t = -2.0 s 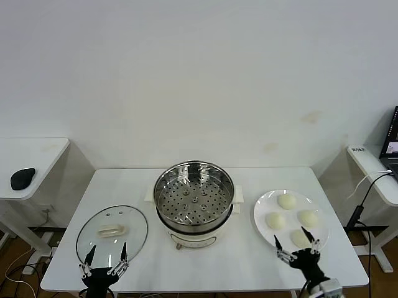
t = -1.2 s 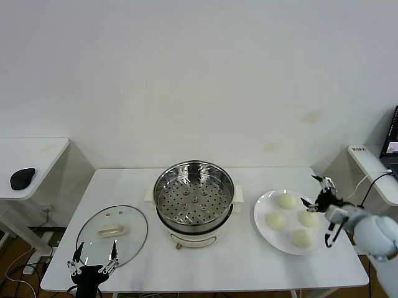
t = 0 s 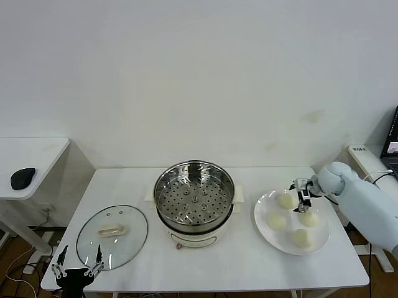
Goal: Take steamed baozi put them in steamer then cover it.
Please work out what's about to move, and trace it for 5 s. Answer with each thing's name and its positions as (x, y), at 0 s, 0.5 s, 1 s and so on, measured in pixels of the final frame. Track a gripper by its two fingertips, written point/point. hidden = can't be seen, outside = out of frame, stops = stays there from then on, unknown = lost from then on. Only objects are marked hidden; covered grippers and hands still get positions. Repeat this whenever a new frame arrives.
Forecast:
white baozi: (287, 201) (287, 201) (287, 201) (287, 191) (261, 162) (216, 161) (192, 177) stops
robot's left gripper: (67, 244)/(100, 243) (65, 244)/(98, 243) (64, 244)/(97, 243) (67, 241)/(100, 240) (68, 237)/(101, 236) (65, 234)/(98, 234) (61, 236)/(94, 235) (60, 237)/(94, 236) (59, 236)/(93, 235) (60, 233)/(94, 232) (59, 232)/(93, 232)
robot's right gripper: (292, 191)/(294, 211) (291, 192)/(293, 209) (290, 193)/(292, 206) (287, 178)/(288, 191) (250, 149)/(254, 163) (205, 160)/(214, 172) (188, 172)/(200, 180) (189, 174)/(203, 181) (191, 160)/(208, 175) (231, 158)/(244, 180) (274, 181)/(282, 204)

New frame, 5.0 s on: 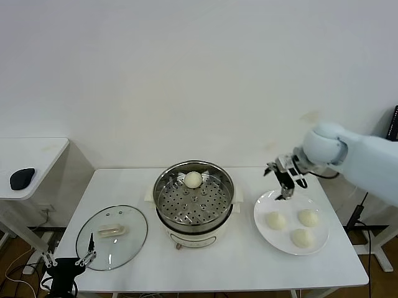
white baozi: (275, 220) (275, 220) (275, 220) (276, 218) (277, 216) (270, 196) (229, 173) (196, 181) (179, 192) (175, 196) (175, 196)
robot's left gripper: (59, 232)/(93, 232) (55, 235)/(89, 235) (55, 238)/(89, 238) (54, 239)/(88, 239) (55, 239)/(89, 239) (58, 235)/(92, 235) (58, 233)/(92, 233) (57, 232)/(91, 232) (57, 232)/(91, 232) (58, 230)/(92, 230) (62, 230)/(96, 230)
robot's right gripper: (274, 181)/(282, 204) (282, 200)/(289, 222) (280, 208)/(286, 230) (277, 211)/(281, 228) (279, 209)/(282, 223) (271, 178)/(275, 192) (225, 161)/(228, 177) (191, 178)/(192, 193) (179, 187)/(180, 202) (186, 173)/(187, 196) (235, 168)/(240, 191)

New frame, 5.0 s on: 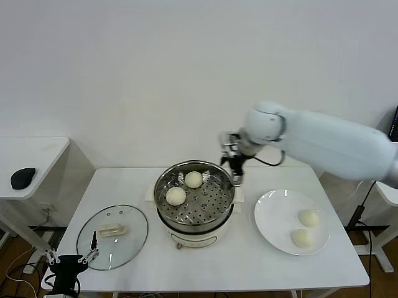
white baozi: (302, 238) (302, 238) (302, 238) (302, 238) (303, 238) (300, 228) (291, 212) (251, 176) (210, 185) (200, 200) (198, 212)
robot's left gripper: (62, 230)/(96, 230) (62, 232)/(96, 233) (61, 234)/(94, 235) (60, 236)/(93, 236) (59, 236)/(93, 236) (60, 235)/(93, 235) (60, 232)/(94, 233) (60, 232)/(94, 232) (57, 232)/(91, 231) (55, 233)/(90, 232) (55, 235)/(90, 233)
robot's right gripper: (235, 168)/(240, 191) (285, 194)/(292, 217) (306, 216)/(313, 240) (307, 226)/(314, 249) (305, 229)/(310, 248) (303, 229)/(306, 243) (296, 199)/(298, 214) (251, 160)/(255, 175) (205, 178)/(213, 192) (193, 197)/(205, 208) (193, 204)/(210, 215)

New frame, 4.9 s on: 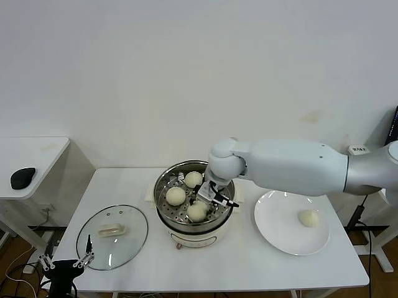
white baozi: (308, 218) (308, 218) (308, 218) (308, 218) (308, 218) (308, 218) (308, 217) (295, 202) (280, 182) (259, 174) (229, 183)
robot's right gripper: (194, 205)/(209, 215) (197, 184)/(216, 201) (243, 167)/(254, 190) (292, 189)/(300, 212) (313, 204)/(319, 226) (311, 207)/(316, 228) (310, 208)/(314, 226) (311, 209)/(314, 224) (299, 180)/(302, 196) (250, 161)/(252, 178) (222, 174)/(223, 190)

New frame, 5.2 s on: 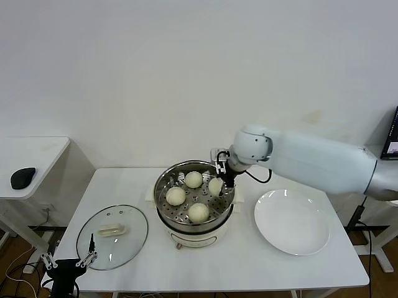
robot's left gripper: (58, 233)/(93, 232) (59, 233)/(94, 232) (58, 231)/(93, 230) (60, 227)/(94, 227) (69, 224)/(102, 225) (83, 224)/(107, 236) (103, 223)/(111, 239) (105, 215)/(109, 231) (106, 207)/(109, 223) (107, 211)/(109, 217) (105, 212)/(106, 213)
robot's right gripper: (222, 179)/(223, 195) (221, 184)/(221, 201) (220, 170)/(219, 192) (221, 148)/(210, 171) (256, 150)/(234, 165) (322, 194)/(296, 197) (354, 224)/(325, 222) (361, 238)/(330, 235) (360, 245)/(329, 242) (356, 247)/(326, 244) (353, 248)/(324, 246)

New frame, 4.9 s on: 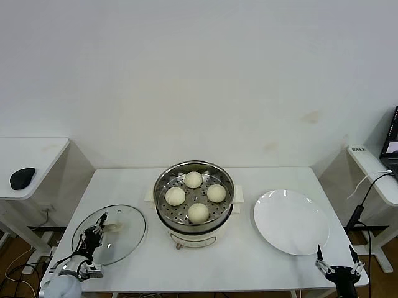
glass lid with cream handle: (109, 235) (108, 217) (107, 199) (119, 188) (150, 187) (174, 186) (188, 189) (194, 192) stops
robot's left gripper: (107, 213)/(107, 215) (91, 203)/(92, 205) (77, 173)/(78, 175) (113, 161)/(114, 163) (147, 162)/(147, 164) (171, 161)/(172, 163) (186, 162)/(186, 164) (192, 166)/(192, 167) (192, 166)/(192, 168) (190, 162)/(190, 171) (176, 162)/(182, 181)
robot's right gripper: (354, 248)/(324, 246) (354, 248)/(324, 245) (349, 246)/(319, 245) (338, 246)/(310, 246) (331, 250)/(303, 251) (330, 253)/(302, 253) (327, 254)/(300, 255) (325, 256)/(298, 256) (323, 256)/(296, 257) stops

